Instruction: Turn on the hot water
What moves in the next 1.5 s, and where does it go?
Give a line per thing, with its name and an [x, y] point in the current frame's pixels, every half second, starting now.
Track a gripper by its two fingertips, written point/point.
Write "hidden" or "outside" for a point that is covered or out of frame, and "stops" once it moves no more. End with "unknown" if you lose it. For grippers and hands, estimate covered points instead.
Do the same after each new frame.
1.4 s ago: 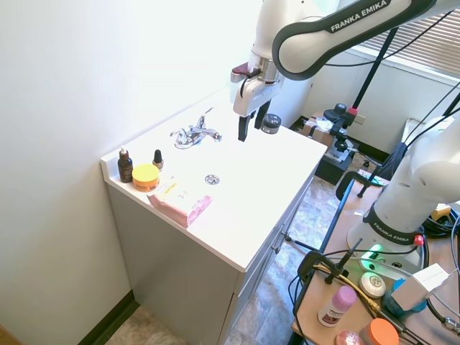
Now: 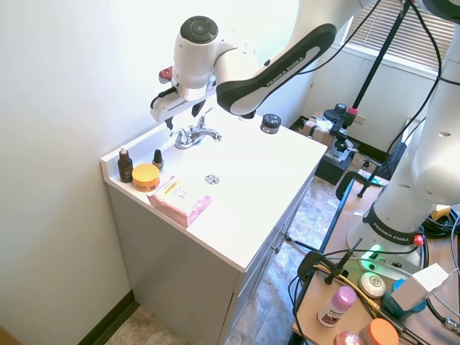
robot gripper: [171, 129]/[194, 116] [174, 135]/[196, 122] [185, 139]/[207, 128] [195, 142]/[216, 132]

